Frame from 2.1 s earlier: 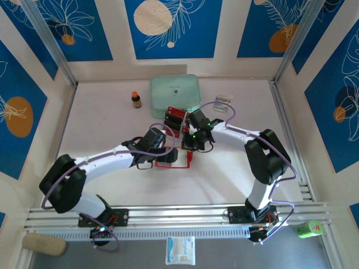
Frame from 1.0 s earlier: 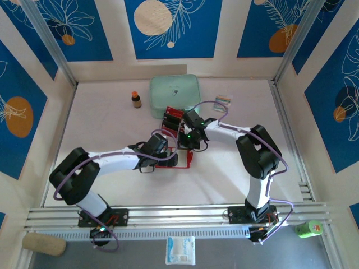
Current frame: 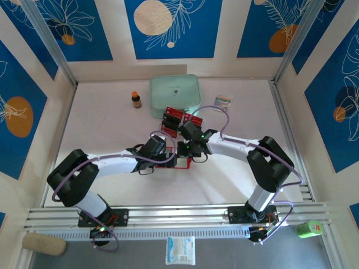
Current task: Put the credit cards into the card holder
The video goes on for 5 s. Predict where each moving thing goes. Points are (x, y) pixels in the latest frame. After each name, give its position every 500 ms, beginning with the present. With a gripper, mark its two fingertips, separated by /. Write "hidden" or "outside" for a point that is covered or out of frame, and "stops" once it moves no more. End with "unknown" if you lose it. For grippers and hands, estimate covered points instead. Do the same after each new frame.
robot's left gripper: (155, 158)/(173, 160) (155, 158)/(173, 160) (155, 158)/(173, 160) (156, 158)/(171, 160) (156, 158)/(170, 160) (156, 158)/(170, 160) (153, 157)/(170, 160) (142, 154)/(160, 154) (139, 157)/(158, 156) (142, 160)/(160, 159) (143, 157)/(161, 157)
robot's right gripper: (182, 154)/(182, 154) (183, 155)/(183, 155) (180, 156)/(180, 156) (178, 156)/(178, 156) (179, 150)/(183, 151) (177, 152)/(182, 154) (172, 153)/(178, 155) (160, 149)/(169, 151) (158, 151)/(167, 154) (165, 152)/(170, 154) (166, 154)/(167, 155)

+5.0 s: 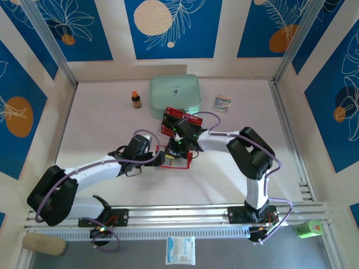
robot's right gripper: (166, 154)/(167, 155) (166, 155)/(167, 156) (170, 140)/(171, 141) (166, 139)/(166, 139) (172, 138)/(172, 138) (174, 132)/(174, 132) (185, 122)/(192, 121) (169, 125)/(174, 120) (172, 125)/(175, 119) (173, 128)/(175, 123) (174, 129)/(177, 124)

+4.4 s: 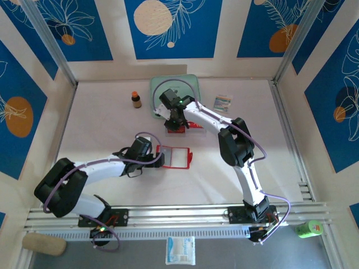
red VIP credit card: (176, 129) (176, 129) (176, 129) hidden hidden hidden (172, 154) (171, 157) (173, 158) (174, 159) (178, 158)
robot's right gripper: (172, 127)/(175, 122) (174, 129)/(177, 124) (175, 127)/(176, 125) (172, 127)/(172, 127) (166, 120)/(166, 120) (172, 135)/(172, 135) (174, 150)/(174, 150) (173, 152)/(174, 152) (174, 154)/(174, 154) (174, 154)/(175, 154) (183, 152)/(183, 152)

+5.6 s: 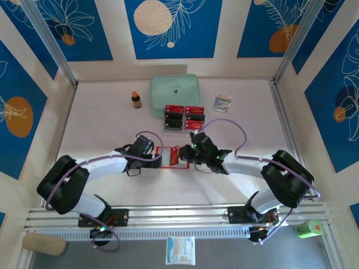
red VIP credit card: (174, 156) (175, 156) (175, 155) (175, 156) (174, 156) (174, 157) (171, 157) (169, 158) (169, 159) stops
robot's right gripper: (180, 152)/(180, 152) (180, 152)/(180, 152) (180, 152)/(180, 153) (180, 153)/(180, 153) (180, 154)/(181, 154) (181, 155)/(182, 155) (177, 154)/(178, 155) (177, 156)/(177, 156) (177, 155)/(177, 155) (176, 158)/(176, 158) (173, 156)/(176, 157)

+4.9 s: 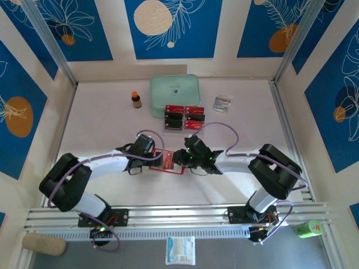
red card holder wallet: (168, 161) (168, 161) (166, 161) (164, 160) (163, 160) (164, 160) (169, 158) (177, 157) stops
red VIP credit card: (168, 161) (168, 161) (167, 161) (164, 160) (164, 160) (165, 159) (171, 158) (178, 157) stops
robot's left gripper: (139, 158)/(158, 158) (139, 158)/(158, 158) (139, 158)/(157, 158) (138, 158)/(157, 158) (136, 160)/(155, 160) (137, 158)/(156, 158) (141, 158)/(159, 156) (143, 160)/(161, 159) (150, 165)/(167, 163) (148, 164)/(162, 158) (152, 158)/(161, 151)
robot's right gripper: (174, 158)/(178, 159) (170, 156)/(171, 156) (169, 162)/(169, 162) (166, 161)/(166, 161) (175, 157)/(182, 158) (185, 163)/(185, 163) (188, 159)/(189, 159) (196, 155)/(197, 156) (197, 154)/(203, 155) (197, 155)/(203, 156) (194, 155)/(201, 156)

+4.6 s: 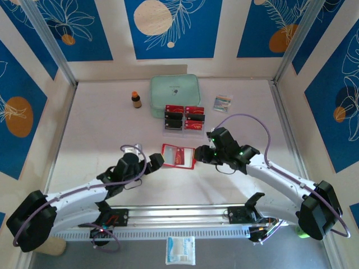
red VIP credit card: (179, 156) (179, 156) (179, 156) (179, 156) (179, 156) (179, 156) (178, 156) (176, 156) (173, 156) (173, 156) (170, 156)
robot's left gripper: (149, 164)/(162, 157) (153, 156)/(161, 149) (177, 125)/(185, 117) (153, 141)/(170, 140) (147, 151)/(165, 154) (147, 152)/(165, 156) (146, 155)/(164, 159) stops
robot's right gripper: (196, 155)/(203, 156) (194, 155)/(200, 156) (195, 154)/(201, 155) (193, 154)/(197, 155) (186, 155)/(186, 155) (183, 155)/(184, 155) (183, 156)/(183, 156) (178, 156)/(178, 156) (179, 152)/(179, 152) (180, 154)/(180, 154) (176, 156)/(176, 156)

